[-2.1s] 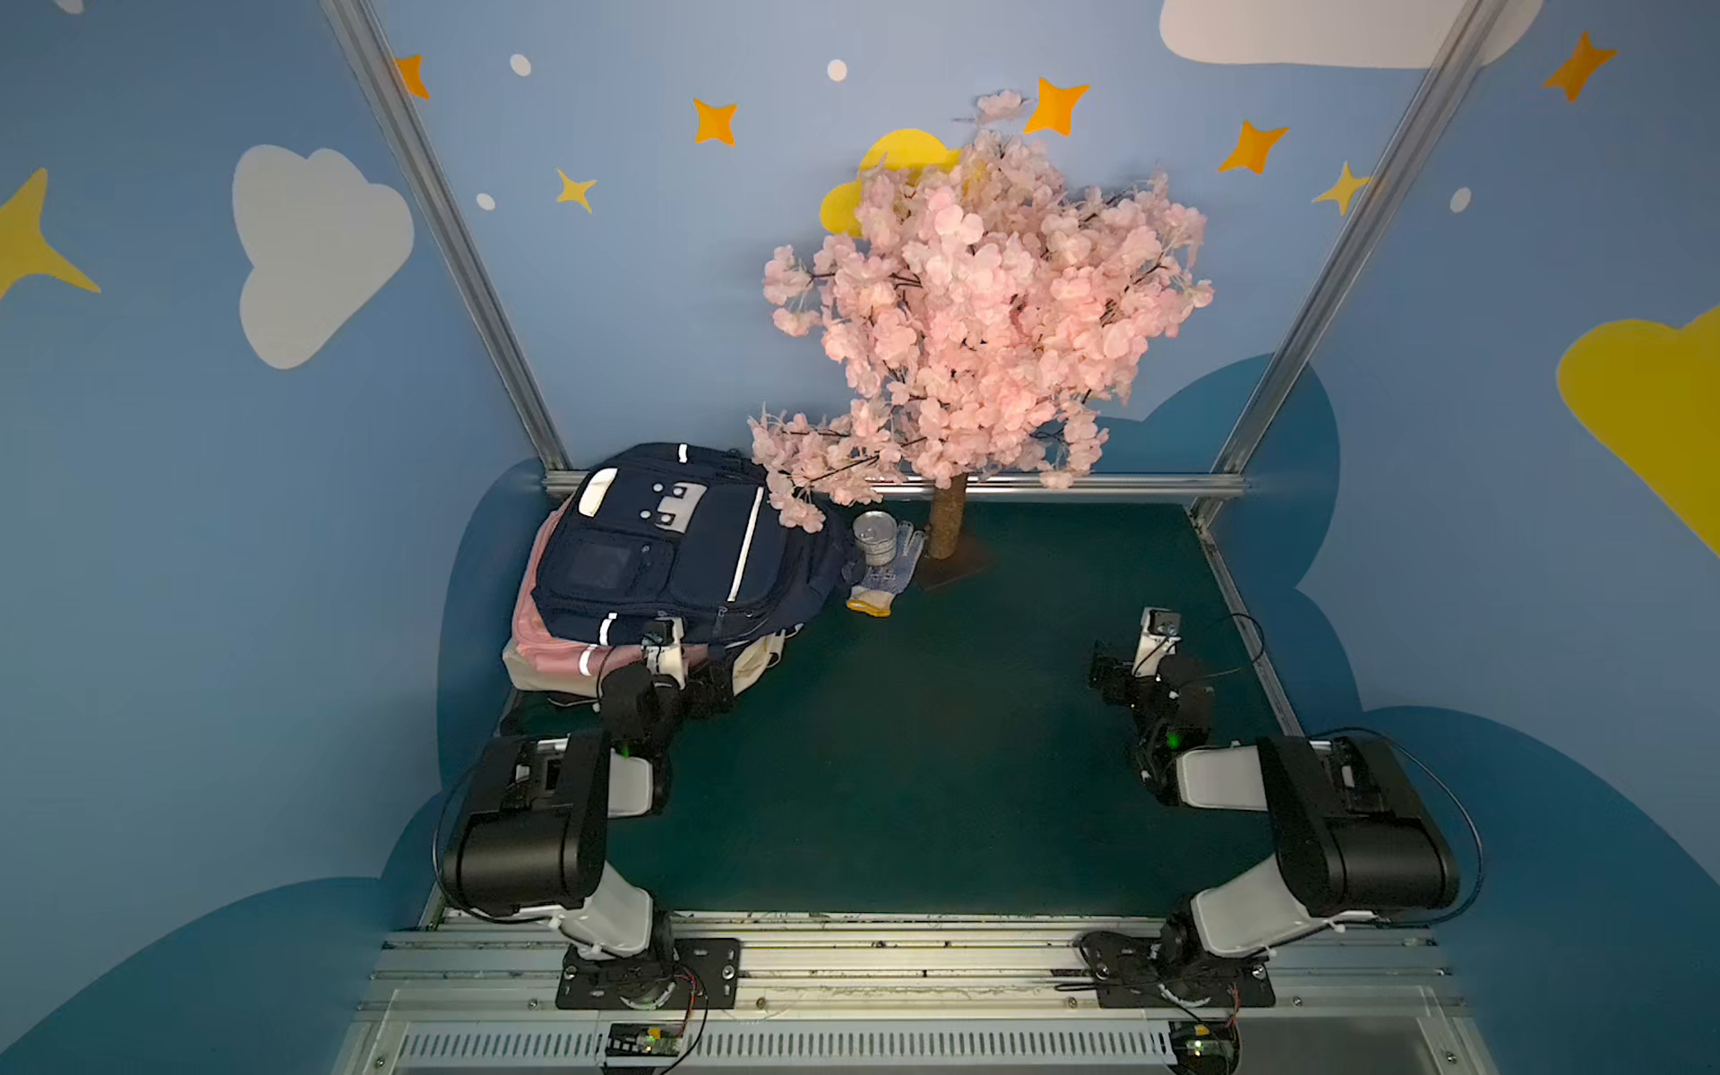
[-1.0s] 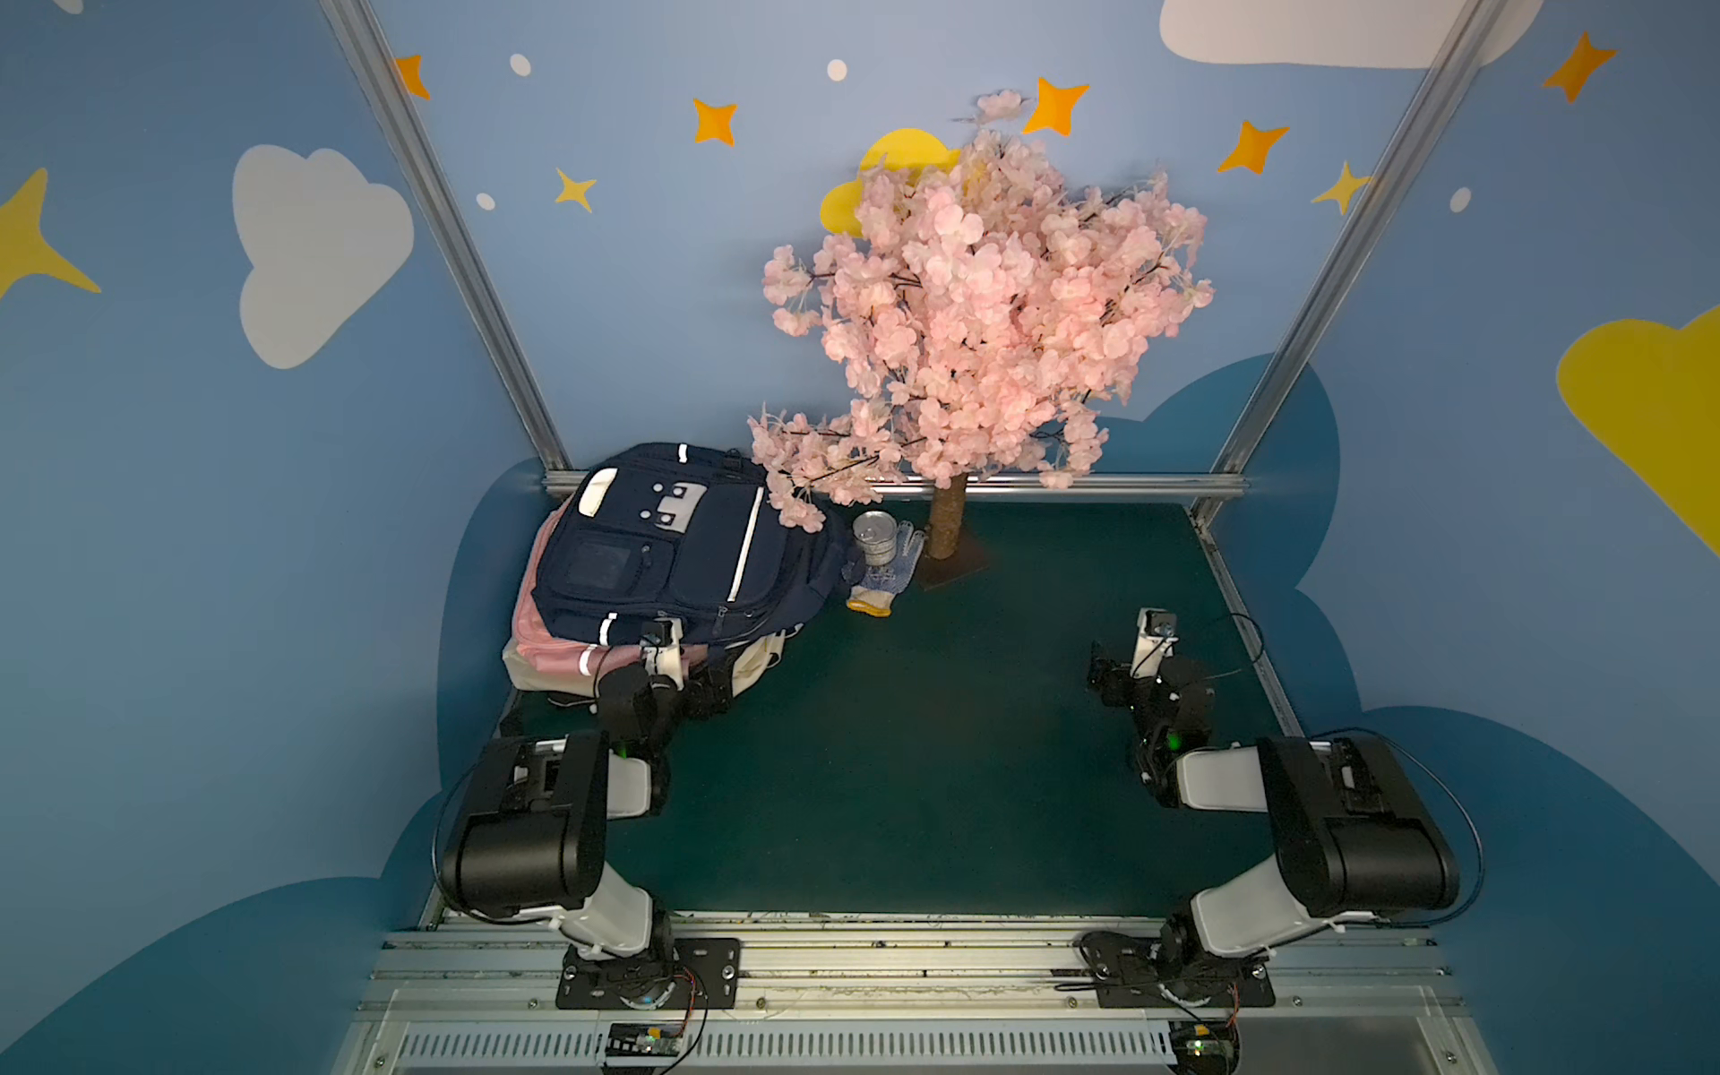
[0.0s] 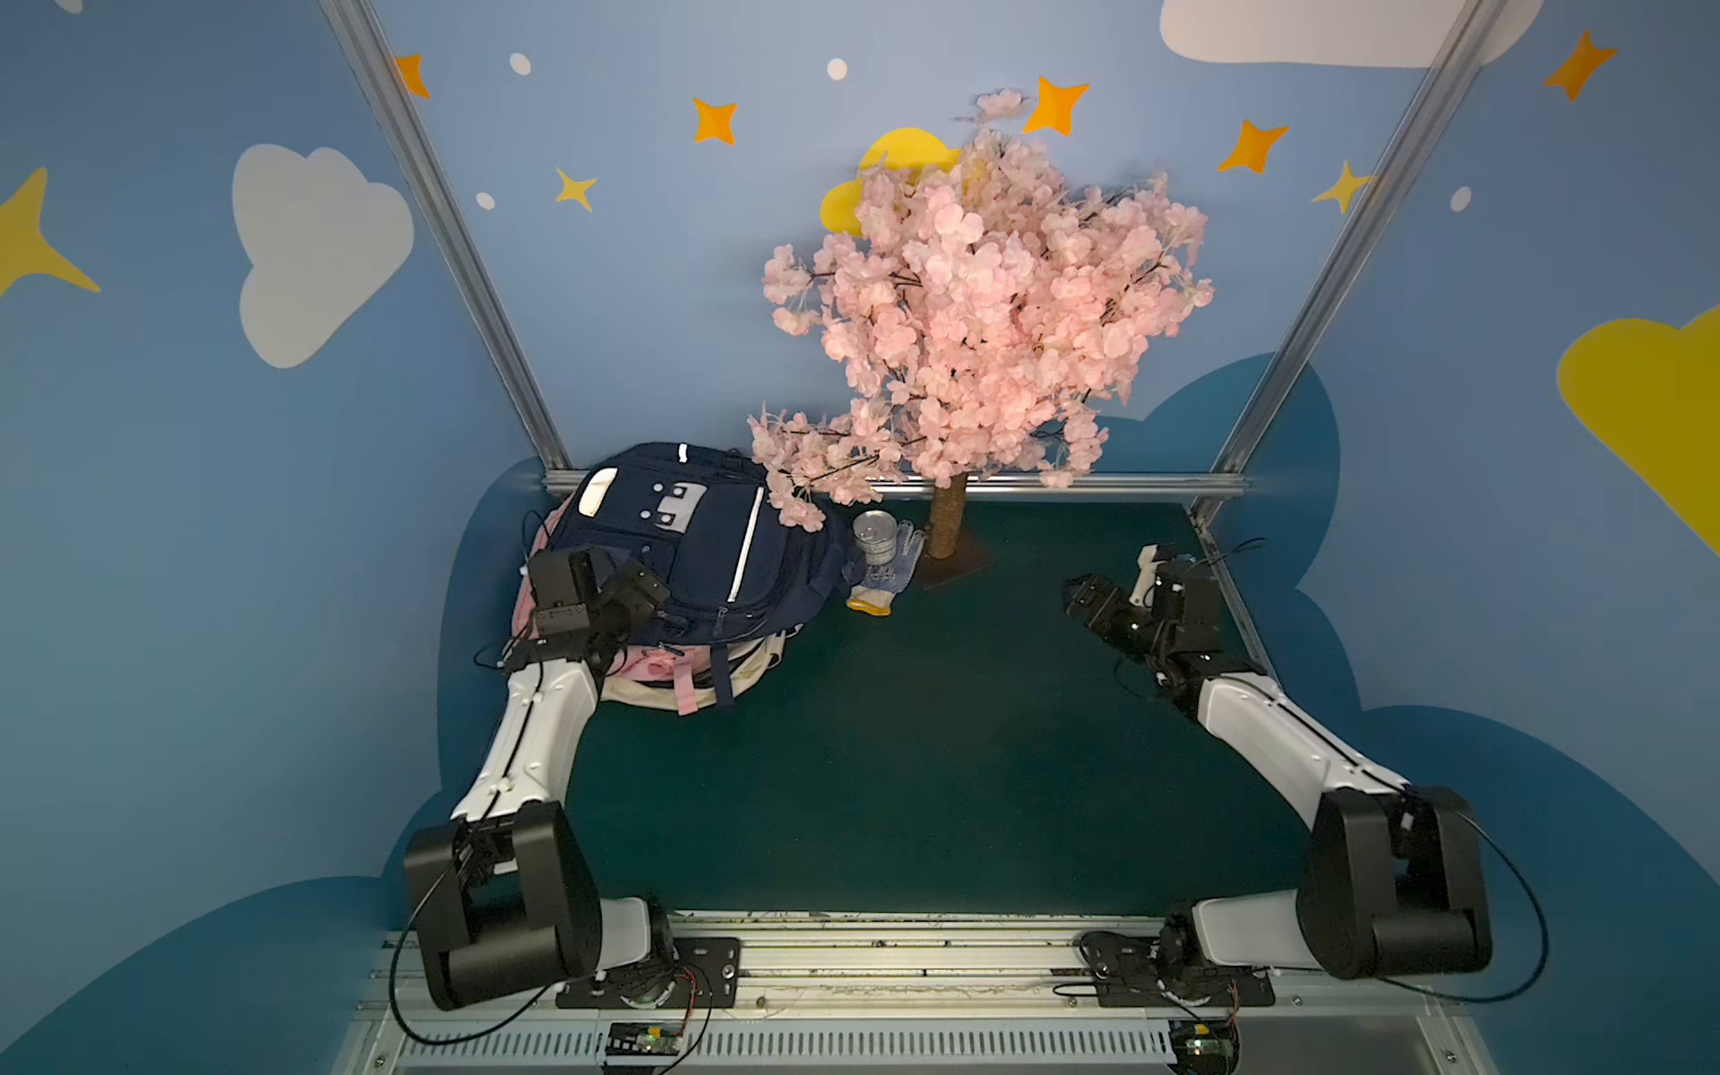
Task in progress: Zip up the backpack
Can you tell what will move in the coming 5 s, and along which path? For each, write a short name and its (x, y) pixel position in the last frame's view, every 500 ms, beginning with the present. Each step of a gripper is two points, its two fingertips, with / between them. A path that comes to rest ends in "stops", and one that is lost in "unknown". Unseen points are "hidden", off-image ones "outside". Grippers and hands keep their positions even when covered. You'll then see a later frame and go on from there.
navy blue backpack: (688, 551) (688, 551) (688, 551) (690, 549) (709, 559) (756, 599) (811, 635) (872, 662) stops
pink backpack: (650, 591) (650, 591) (650, 591) (650, 591) (649, 591) (646, 589) (663, 587) (691, 586) stops
robot's left gripper: (613, 625)/(655, 577) (543, 639)/(585, 586) (550, 631)/(579, 595) (565, 619)/(578, 602) (576, 604)/(577, 603) (615, 589)/(615, 589) (732, 704)/(732, 704) (738, 671)/(763, 660) (769, 739)/(813, 729) (854, 762)/(885, 753) (866, 749)/(890, 740)
robot's right gripper: (1062, 585)/(1105, 613) (899, 562)/(935, 588) (821, 550)/(859, 572) (796, 579)/(825, 592) (816, 583)/(818, 583) (864, 608)/(866, 609) (977, 726)/(980, 726) (949, 791)/(989, 793) (980, 803)/(1025, 800) (922, 768)/(960, 762) (920, 786)/(952, 782)

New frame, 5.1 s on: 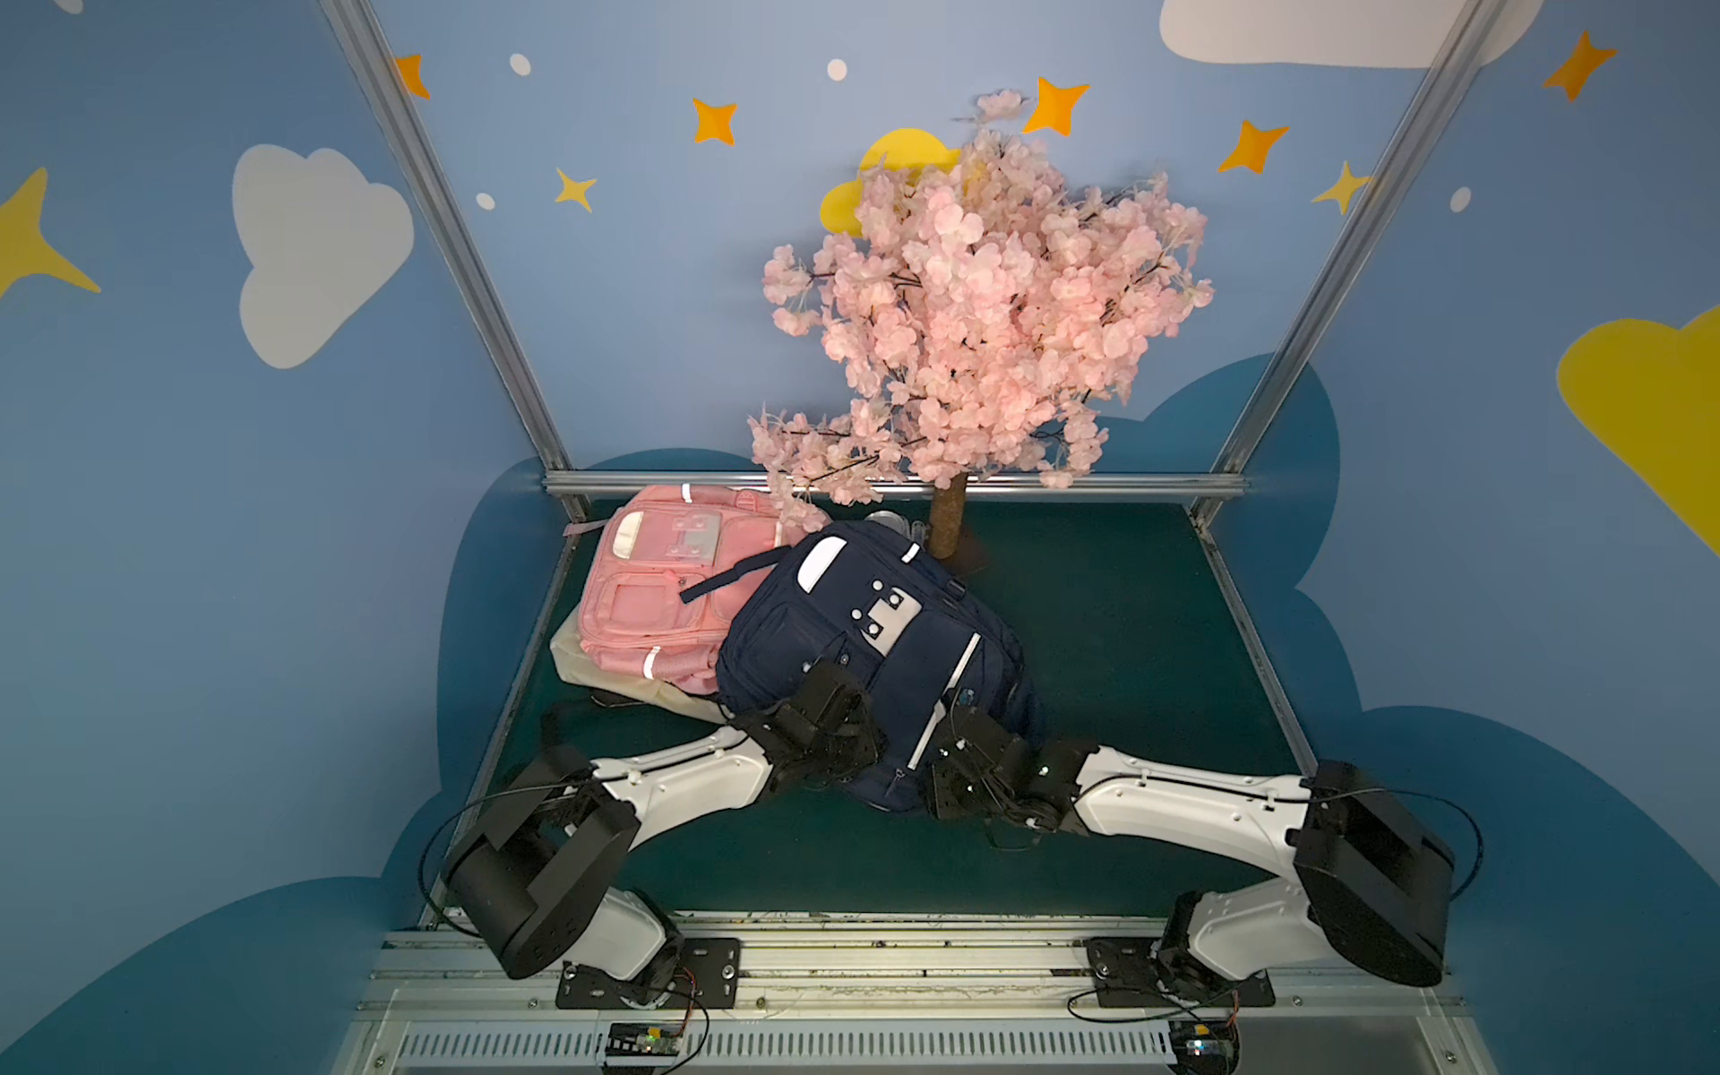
navy blue backpack: (873, 666) (879, 666) (875, 666) (871, 666) (859, 670) (836, 677) (820, 683) stops
robot's left gripper: (868, 747)/(885, 740) (882, 741)/(884, 741) (883, 742)/(885, 741) (884, 737)/(886, 736) (855, 724)/(856, 724) (783, 738)/(801, 731) (783, 795)/(813, 777) (804, 787)/(810, 783) (795, 781)/(798, 779) (796, 747)/(831, 749) (871, 754)/(904, 775)
robot's right gripper: (920, 785)/(949, 781) (898, 792)/(920, 787) (904, 790)/(921, 788) (913, 784)/(914, 784) (938, 783)/(939, 783) (874, 808)/(875, 807) (853, 828)/(853, 828) (858, 827)/(859, 826) (913, 780)/(914, 780) (910, 770)/(910, 770) (901, 765)/(902, 764)

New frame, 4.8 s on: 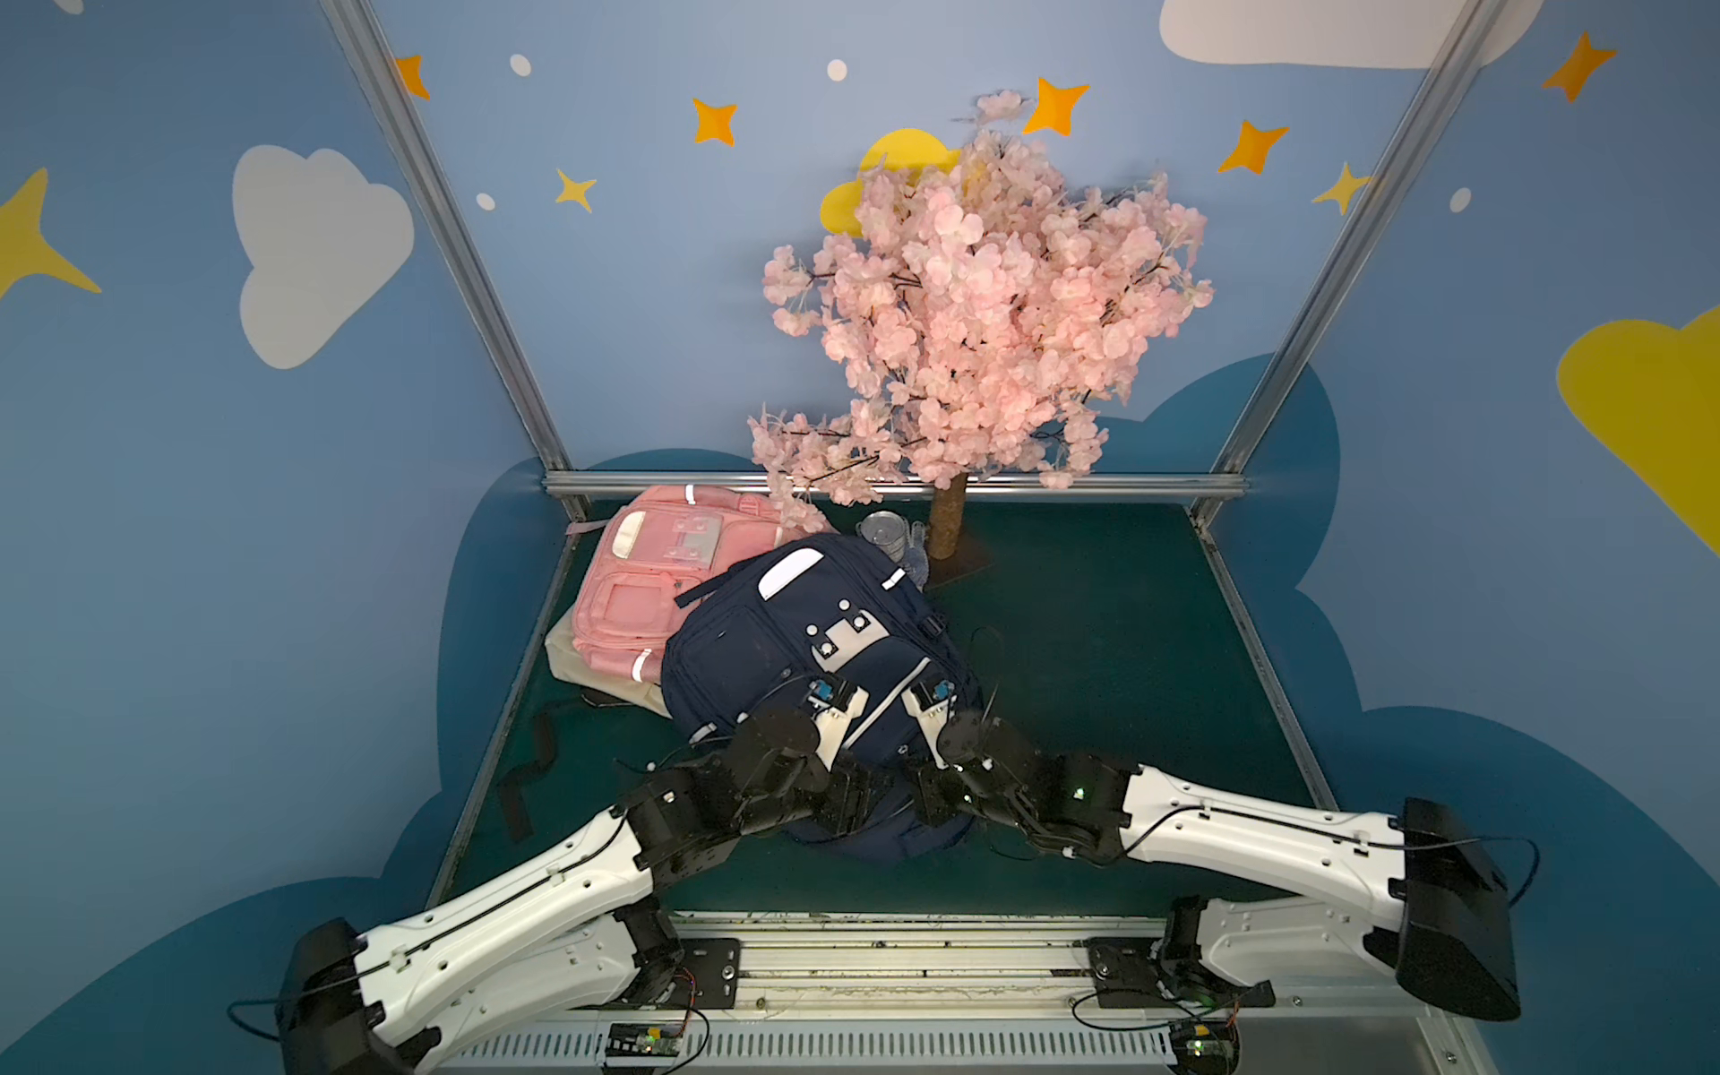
robot's left gripper: (855, 756)/(892, 777) (880, 756)/(887, 761) (876, 765)/(878, 766) (848, 755)/(884, 774) (877, 739)/(892, 747) (889, 753)/(891, 754) (881, 754)/(892, 761) (873, 721)/(904, 736) (904, 717)/(909, 719) (906, 735)/(908, 736) (912, 735)/(914, 737)
robot's right gripper: (900, 766)/(901, 766) (901, 765)/(902, 764) (936, 729)/(937, 729) (922, 739)/(923, 738) (912, 743)/(913, 743) (935, 722)/(935, 721) (935, 703)/(936, 703) (917, 711)/(918, 710) (920, 709)/(920, 708) (928, 691)/(929, 691) (937, 685)/(937, 685)

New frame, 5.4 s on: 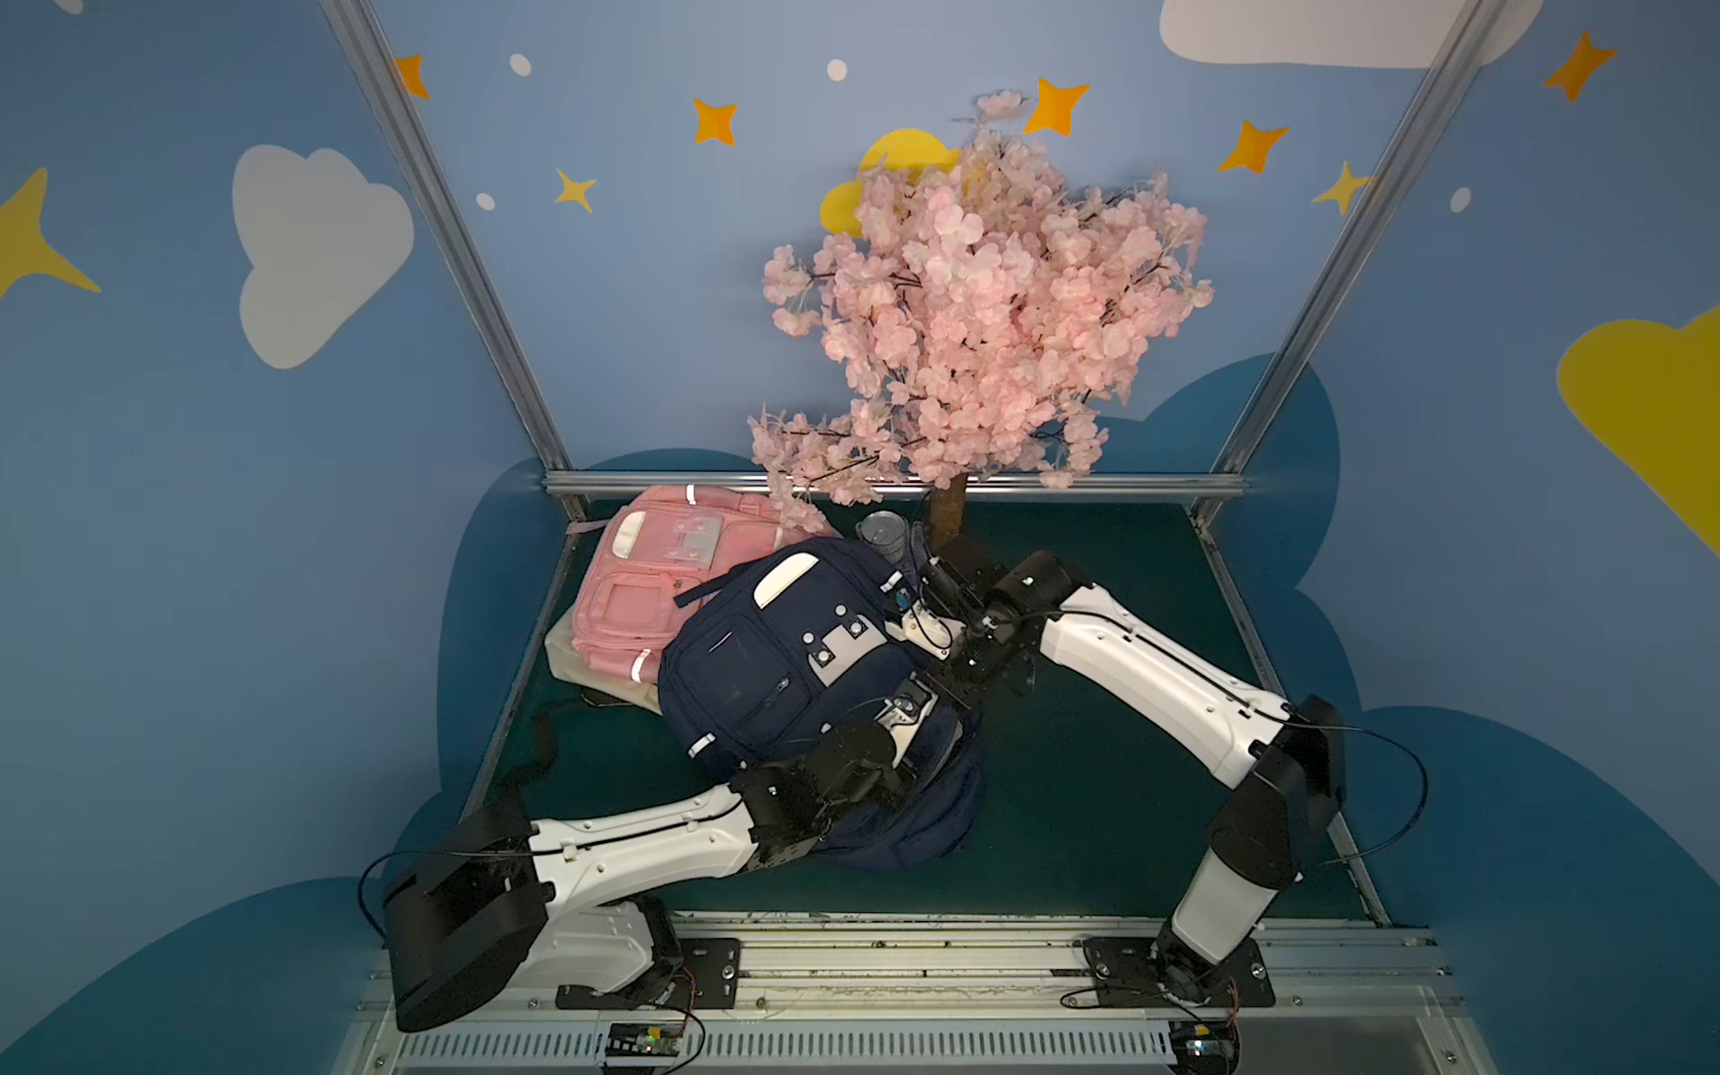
navy blue backpack: (820, 699) (820, 699) (812, 716) (803, 731) stops
robot's left gripper: (918, 738)/(920, 740) (917, 733)/(918, 734) (916, 763)/(918, 765) (906, 791)/(908, 792) (903, 798)/(904, 800) (901, 799)/(903, 800) (903, 798)/(905, 800) (897, 802)/(898, 804) (887, 810)/(888, 811) (892, 806)/(893, 807) (910, 800)/(911, 801)
robot's right gripper: (943, 687)/(943, 686) (937, 678)/(938, 678) (946, 720)/(947, 719) (937, 748)/(946, 741) (932, 765)/(939, 757) (938, 767)/(941, 764) (944, 768)/(945, 767) (943, 784)/(944, 783) (939, 803)/(939, 803) (945, 794)/(946, 793) (945, 748)/(946, 747)

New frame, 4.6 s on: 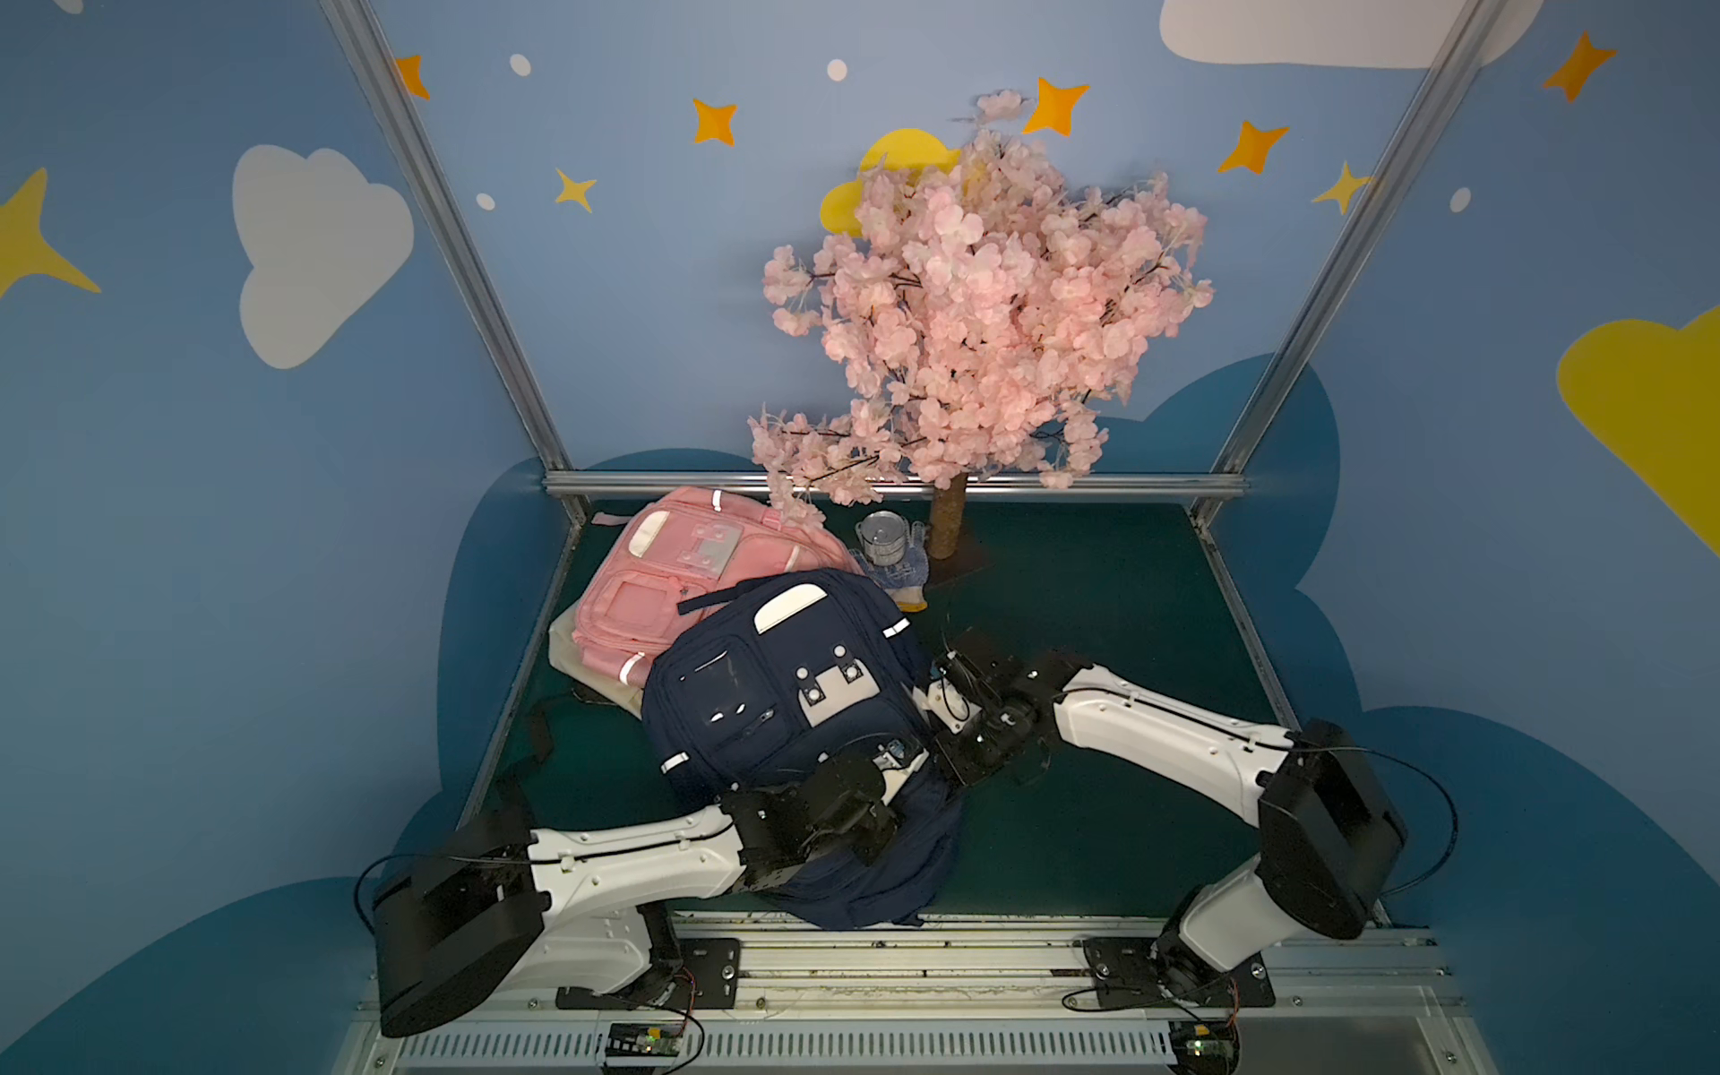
navy blue backpack: (801, 742) (812, 742) (817, 742) (817, 742) (817, 742) (820, 742) (820, 740) (839, 727) (863, 712) (884, 685) (895, 677)
robot's left gripper: (901, 799)/(903, 801) (916, 797)/(918, 799) (925, 794)/(927, 795) (914, 794)/(935, 821) (773, 715)/(826, 721) (703, 751)/(749, 727) (715, 754)/(754, 732) (701, 765)/(746, 738) (738, 779)/(763, 761) (781, 757)/(782, 756) (794, 741)/(795, 740)
robot's right gripper: (948, 772)/(949, 772) (946, 739)/(947, 738) (946, 731)/(946, 731) (936, 691)/(960, 680) (960, 757)/(1003, 751) (946, 780)/(992, 788) (953, 774)/(961, 776) (990, 700)/(992, 700) (999, 695)/(1001, 695) (1010, 654)/(1011, 655) (968, 686)/(1001, 681)

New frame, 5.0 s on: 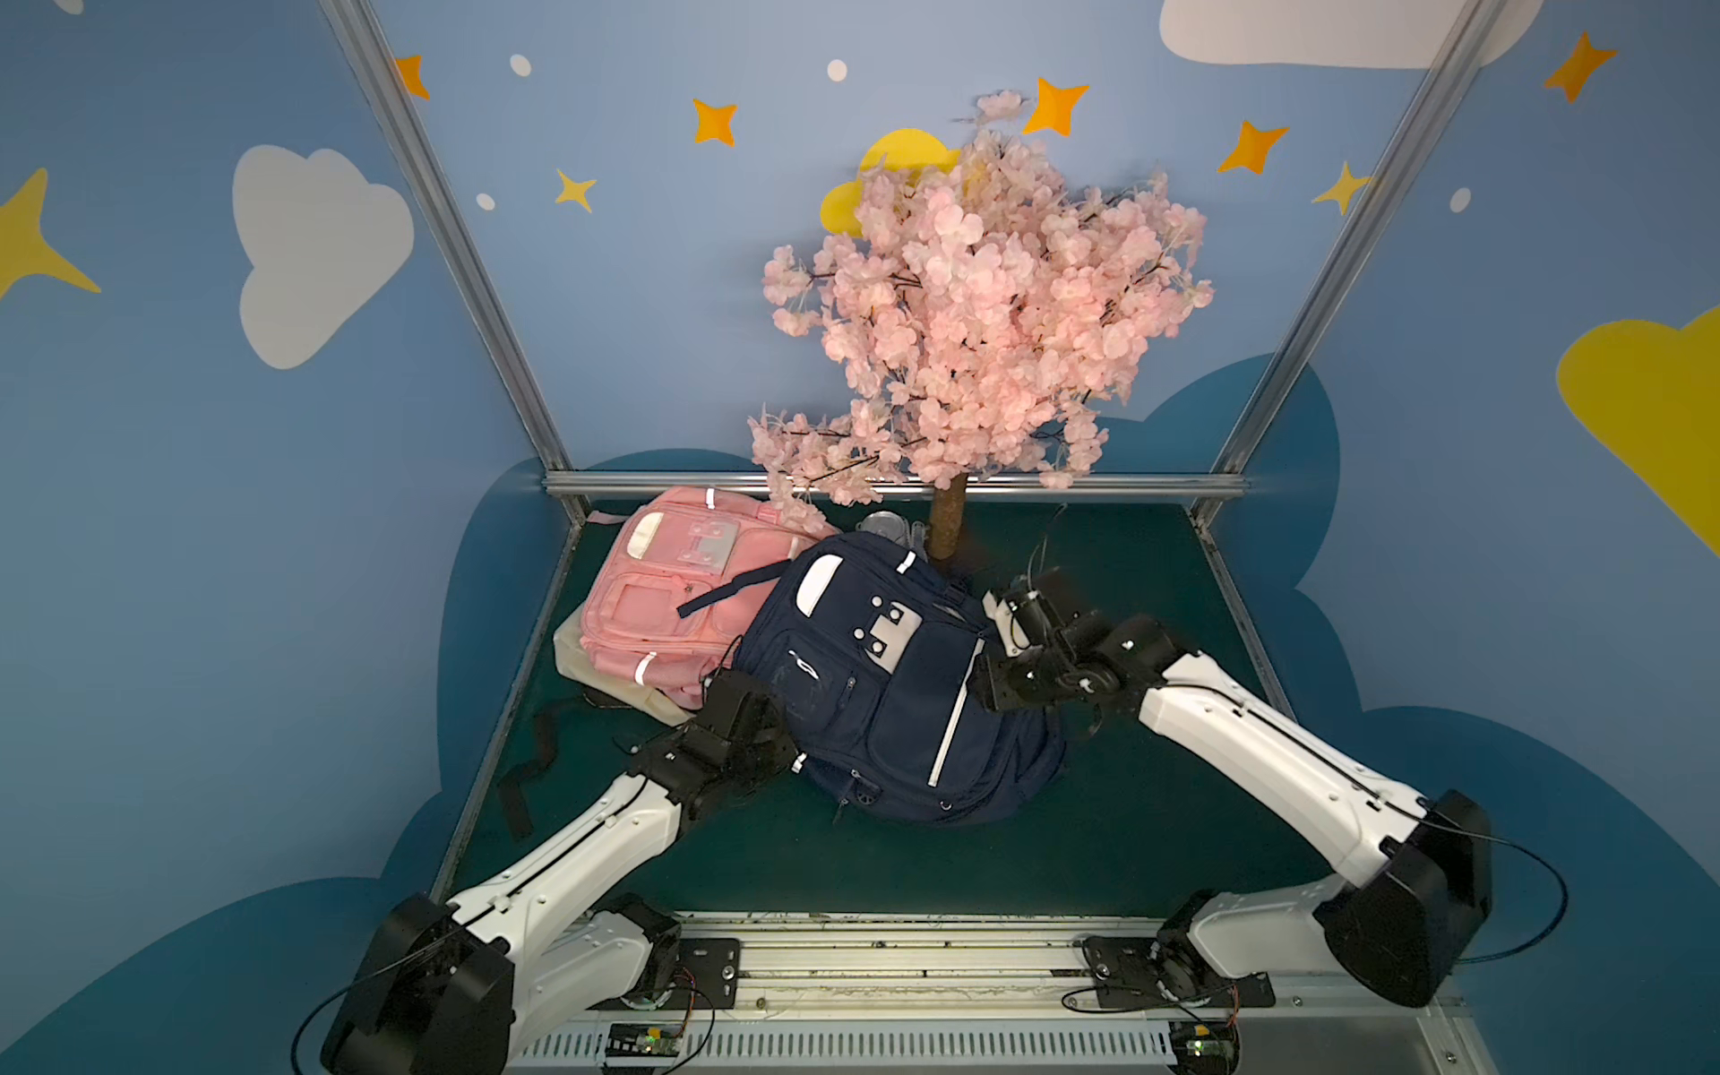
navy blue backpack: (895, 677) (890, 677) (890, 677) (890, 677) (889, 678) (887, 679) (882, 678) (871, 673) (859, 668) stops
robot's left gripper: (794, 741)/(795, 740) (796, 739)/(797, 738) (796, 737)/(797, 737) (795, 737)/(797, 736) (793, 737)/(795, 737) (792, 737)/(793, 736) (787, 726)/(788, 725) (763, 665)/(764, 664) (734, 684)/(764, 665) (787, 747)/(805, 732) (810, 739)/(817, 732)
robot's right gripper: (968, 686)/(1001, 681) (878, 804)/(895, 794) (869, 786)/(883, 779) (866, 784)/(876, 778) (858, 789)/(864, 785) (859, 784)/(863, 782) (863, 785)/(864, 784) (901, 803)/(901, 803) (869, 787)/(869, 786) (840, 787)/(841, 786) (835, 791)/(835, 791)

